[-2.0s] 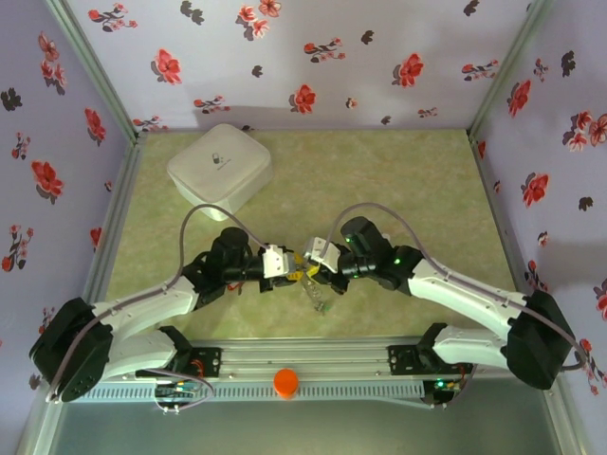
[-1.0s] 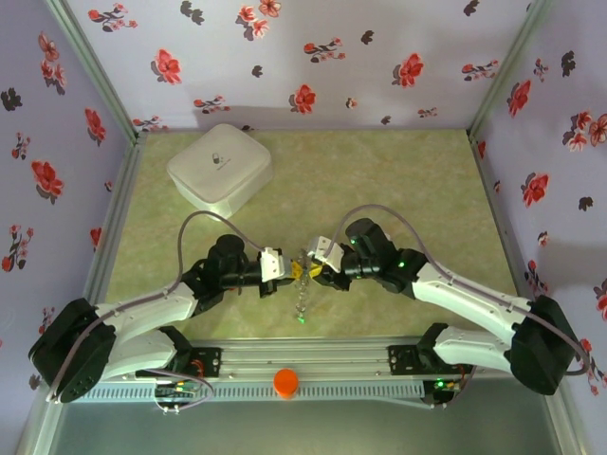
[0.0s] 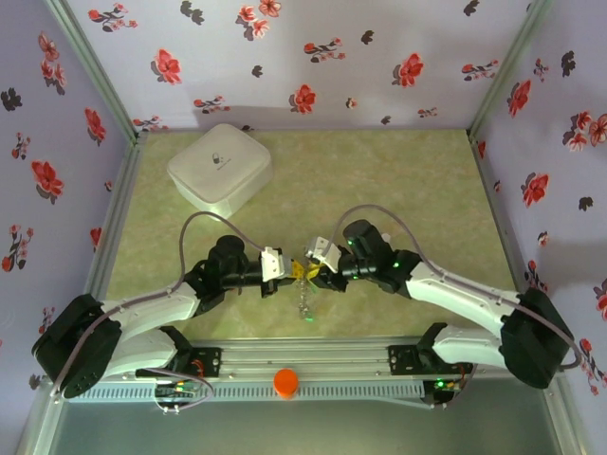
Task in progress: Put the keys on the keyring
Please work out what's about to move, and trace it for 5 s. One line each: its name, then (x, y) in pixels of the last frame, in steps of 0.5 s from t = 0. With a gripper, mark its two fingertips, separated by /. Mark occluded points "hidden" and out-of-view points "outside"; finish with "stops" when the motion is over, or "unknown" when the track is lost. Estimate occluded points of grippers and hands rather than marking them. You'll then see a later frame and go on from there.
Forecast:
large metal keyring with keys: (304, 283) (303, 280) (303, 279) (303, 279) (304, 279) (304, 277) (314, 282) (309, 274) (304, 265) (300, 258) (301, 258)
robot's left gripper: (304, 272)/(304, 272) (305, 270)/(305, 270) (304, 270)/(304, 270) (304, 269)/(304, 269) (303, 270)/(303, 270) (302, 268)/(302, 268) (293, 251)/(301, 273) (208, 204)/(247, 214) (172, 212)/(210, 206) (186, 211)/(224, 210) (190, 206)/(228, 204)
robot's right gripper: (308, 276)/(310, 269) (307, 275)/(309, 267) (313, 281)/(316, 270) (305, 280)/(308, 272) (310, 271)/(310, 270) (311, 267)/(311, 267) (315, 267)/(315, 267) (288, 245)/(288, 245) (298, 234)/(298, 234) (328, 262)/(328, 262) (329, 271)/(333, 261)

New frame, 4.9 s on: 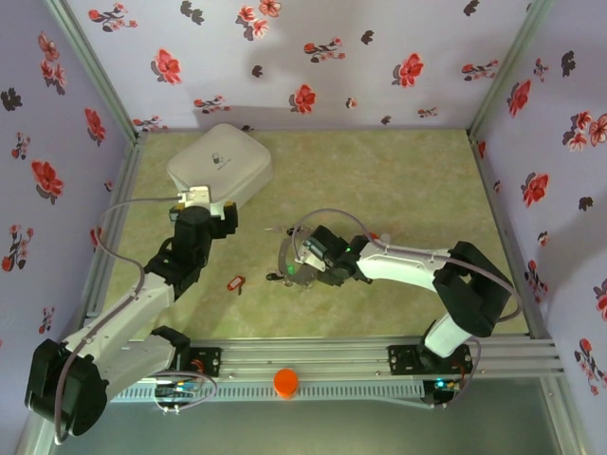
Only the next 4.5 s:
large metal keyring with keys: (301, 258) (302, 258) (302, 258) (302, 258) (302, 258) (302, 258) (302, 258) (301, 257) (303, 246) (303, 241)
robot's left gripper: (189, 206)/(226, 203) (217, 205)/(253, 208) (232, 214)/(265, 218) (235, 216)/(268, 220) (234, 220)/(267, 224) (234, 220)/(267, 224) (234, 219)/(267, 223) (234, 219)/(267, 223) (228, 214)/(262, 218) (211, 202)/(245, 206)
robot's right gripper: (329, 271)/(333, 262) (322, 243)/(330, 237) (325, 229)/(333, 227) (329, 226)/(337, 228) (328, 232)/(334, 235) (324, 235)/(329, 238) (323, 236)/(327, 239) (325, 237)/(325, 237) (323, 222)/(323, 222) (314, 209)/(314, 209)

